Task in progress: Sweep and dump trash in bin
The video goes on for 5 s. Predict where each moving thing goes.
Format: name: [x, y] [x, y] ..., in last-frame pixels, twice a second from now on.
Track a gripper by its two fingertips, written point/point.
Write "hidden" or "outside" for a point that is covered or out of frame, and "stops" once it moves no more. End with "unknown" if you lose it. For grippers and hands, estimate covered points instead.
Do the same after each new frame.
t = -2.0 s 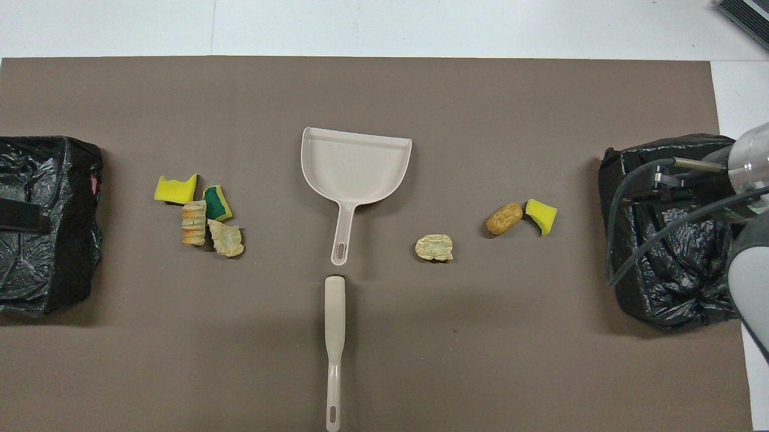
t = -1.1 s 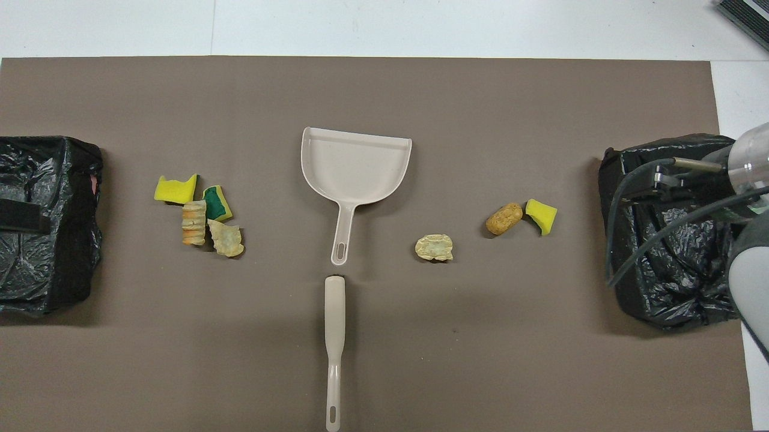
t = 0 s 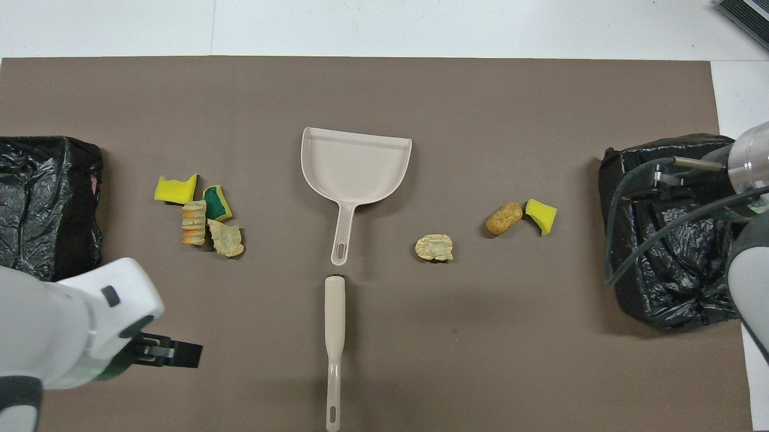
beige hand brush: [334, 346] [334, 346] [334, 346] [334, 346] [334, 346] [333, 346] [319, 345] [274, 343] [180, 315] [97, 234] [71, 193]
robot's left gripper: [176, 348]/[113, 341] [297, 364]/[240, 361] [354, 389]/[306, 387] [349, 388]/[314, 387] [338, 387]/[325, 387] [337, 387]/[324, 387] [322, 391]/[309, 389] [278, 392]/[264, 390] [183, 368]/[167, 367] [99, 282]/[82, 284] [70, 232]/[53, 236]
robot's right gripper: [687, 213]/[621, 199] [627, 194]/[566, 186] [491, 176]/[436, 167] [395, 193]/[347, 186] [361, 215]/[316, 211] [367, 222]/[323, 219] [371, 228]/[327, 224] [362, 222]/[337, 219] [356, 217]/[342, 215] [360, 208]/[345, 211] [380, 205]/[369, 216]

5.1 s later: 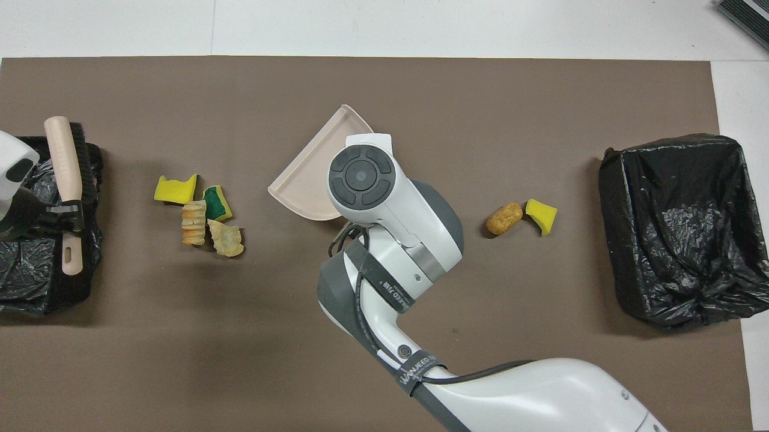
beige dustpan: [341, 180] [358, 195] [369, 208] [368, 212] stops
beige hand brush: [69, 188] [98, 214] [128, 230] [178, 233] [234, 239] [296, 243] [283, 235] [267, 273] [295, 290] [313, 248] [322, 235]
notched yellow sponge piece: [175, 188] [175, 188] [175, 188] [212, 186] [262, 187] [321, 185] [332, 185] [333, 185] [333, 185] hidden hidden
green and yellow sponge piece: [216, 203] [216, 203] [216, 203] [238, 208] [285, 211] [343, 209] [348, 209] [348, 209] [354, 212] [381, 229] [380, 232]
orange striped bread piece: [193, 223] [193, 223] [193, 223] [212, 221] [260, 221] [319, 219] [325, 224] [326, 224] [331, 221] [353, 209] [355, 211]
pale angular bread chunk: [226, 239] [226, 239] [226, 239] [236, 242] [263, 249] [318, 238] [308, 258] [307, 259] [310, 250] [324, 211] [334, 196]
robot's left gripper: [74, 230]/[58, 234] [101, 251]/[87, 254] [125, 265]/[111, 267] [169, 270]/[156, 271] [237, 272]/[224, 274] [303, 277]/[291, 279] [299, 268]/[287, 271] [283, 297]/[271, 305] [320, 322]/[309, 329] [337, 273]/[325, 279] [341, 267]/[330, 272]
robot's right gripper: [383, 203]/[373, 215] [404, 194]/[401, 208] [412, 189]/[415, 204] [412, 190]/[415, 204] [411, 191]/[415, 205] stops

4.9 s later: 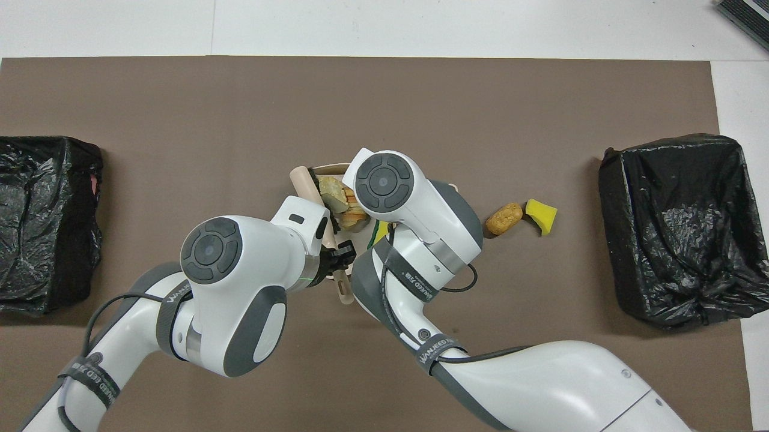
beige dustpan: [364, 216] [364, 216] [364, 216] [364, 216] [364, 213] [416, 188] [526, 179] [646, 201] [737, 226] stops
beige hand brush: [322, 232] [323, 253] [276, 247] [234, 258] [232, 288] [247, 314] [285, 320] [312, 326] [330, 330] stops
notched yellow sponge piece: hidden hidden hidden hidden hidden [433, 172] [550, 163] [674, 185] [763, 208] [724, 206] [678, 201]
green and yellow sponge piece: [380, 232] [379, 232] [377, 232] [377, 231] [378, 229] [433, 210] [547, 207] [668, 229] [759, 255] [727, 257] [689, 256]
orange striped bread piece: [353, 210] [362, 214] [358, 214] [357, 213] [358, 210] [412, 184] [524, 177] [647, 199] [742, 222] [710, 227] [670, 229]
pale angular bread chunk: [333, 194] [340, 202] [334, 208] [333, 207] [332, 204] [384, 176] [495, 167] [619, 188] [713, 212] [683, 216] [645, 217]
robot's left gripper: [343, 261]/[331, 266] [334, 287]/[321, 289] [282, 284]/[269, 286] [236, 296]/[221, 297] [231, 328]/[216, 328] [230, 360]/[215, 359] [300, 367]/[285, 367] [339, 370]/[326, 371] [343, 368]/[330, 370] [351, 350]/[304, 356] [270, 298]/[219, 306]
robot's right gripper: [408, 195]/[412, 210] [408, 196]/[411, 210] [408, 196]/[411, 210] [408, 195]/[411, 210] [407, 195]/[409, 210] [467, 167]/[469, 183] [601, 152]/[602, 170] [744, 173]/[747, 191] outside outside outside

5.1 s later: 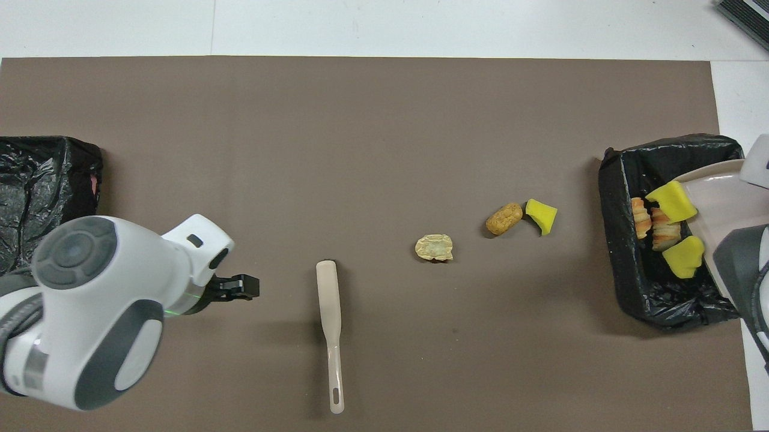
beige dustpan: [735, 228] [749, 220] [744, 208] [675, 177] [541, 126] [440, 88] [377, 111] [337, 153] [326, 168] [326, 174] [330, 175]
green and yellow sponge piece: [684, 256] [683, 272] [682, 274] [679, 276] hidden [678, 276] stops
robot's left gripper: [254, 294]/[202, 302] [153, 272]/[96, 274] [124, 228]/[62, 229] [111, 205]/[45, 205] [93, 214]/[20, 214] [76, 215]/[2, 217] [69, 215]/outside stops
robot's right gripper: outside outside outside [766, 168]/[763, 189] [603, 157]/[591, 174] [477, 147]/[460, 154] [384, 169]/[368, 170] [340, 201]/[325, 201] [331, 216]/[316, 215] [330, 219]/[315, 219] [342, 204]/[316, 201]

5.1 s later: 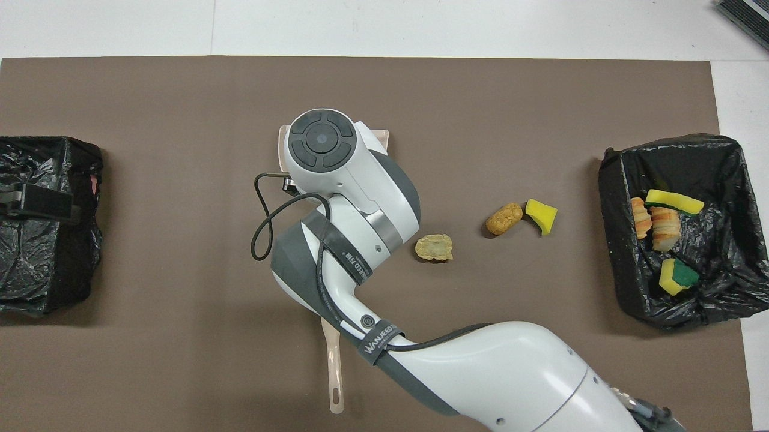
beige hand brush: [330, 330] [330, 330] [330, 330] [330, 330] [330, 330] [335, 326] [411, 325] [501, 307] [539, 280] [547, 255] [492, 235]
small brown potato: [505, 218] [505, 218] [505, 218] [505, 218] [505, 218] [505, 218] [505, 218] [505, 218] [505, 218] [505, 218] [470, 216]
small yellow sponge wedge: [542, 216] [542, 216] [542, 216] [542, 216] [542, 216] [542, 216] [542, 216] [542, 216] [542, 214] [542, 210] [485, 191]
robot's left gripper: [69, 215]/outside [69, 215]/outside [69, 215]/outside [70, 215]/outside [77, 206]/[4, 208] [81, 192]/[10, 194] [136, 168]/[70, 165] [272, 191]/[219, 180] [345, 220]/[300, 214] [353, 244]/[308, 237] [352, 244]/[311, 238]
robot's right gripper: [344, 200]/[314, 196] [357, 230]/[309, 225] [381, 330]/[332, 330] [359, 378]/[317, 383] [347, 376]/[322, 379] [341, 373]/[328, 374] [409, 378]/[395, 375] [491, 366]/[478, 360] [556, 325]/[542, 320] [547, 301]/[535, 297] [495, 277]/[482, 274]

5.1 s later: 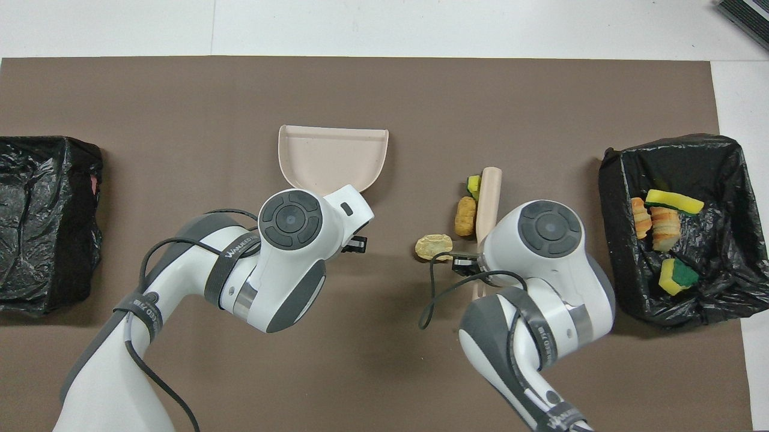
beige dustpan: [332, 175] [334, 175] [331, 173] [329, 173] [331, 173] [326, 172] [278, 191] [269, 221] [295, 240] [304, 242] [305, 244]
beige hand brush: [484, 233] [463, 239] [475, 244] [468, 246] [455, 244] [451, 245] [451, 247] [451, 250] [451, 253] [423, 262] [365, 275]
pale oval bread piece: [434, 247] [425, 254] [425, 254] [425, 254] [425, 254] [425, 255] [425, 257] [425, 259] [424, 261] [423, 263] hidden
small brown potato: [465, 216] [434, 220] [435, 220] [434, 220] [431, 220] [427, 221] [424, 222] [422, 224] [420, 226] [391, 236] [334, 252]
small yellow sponge wedge: [477, 188] [442, 193] [443, 193] [441, 193] [435, 193] [429, 195] [425, 196] [422, 197] [418, 200] [387, 209] [328, 223]
robot's left gripper: [349, 244]/[314, 239] [327, 242]/[316, 239] [315, 243]/[309, 242] [322, 242]/[290, 235] [321, 237]/[290, 229] [297, 230]/[285, 222] [181, 229]/[172, 215] [183, 262]/[179, 246] [228, 275]/[223, 260] [232, 280]/[228, 265] [232, 280]/[227, 265]
robot's right gripper: [485, 277]/[472, 275] [471, 282]/[457, 280] [485, 297]/[471, 295] [480, 291]/[467, 290] [458, 286]/[446, 285] [458, 287]/[445, 286] [463, 289]/[450, 289] [464, 292]/[451, 293] [471, 294]/[458, 296] [456, 302]/[443, 305] [379, 322]/[366, 325]

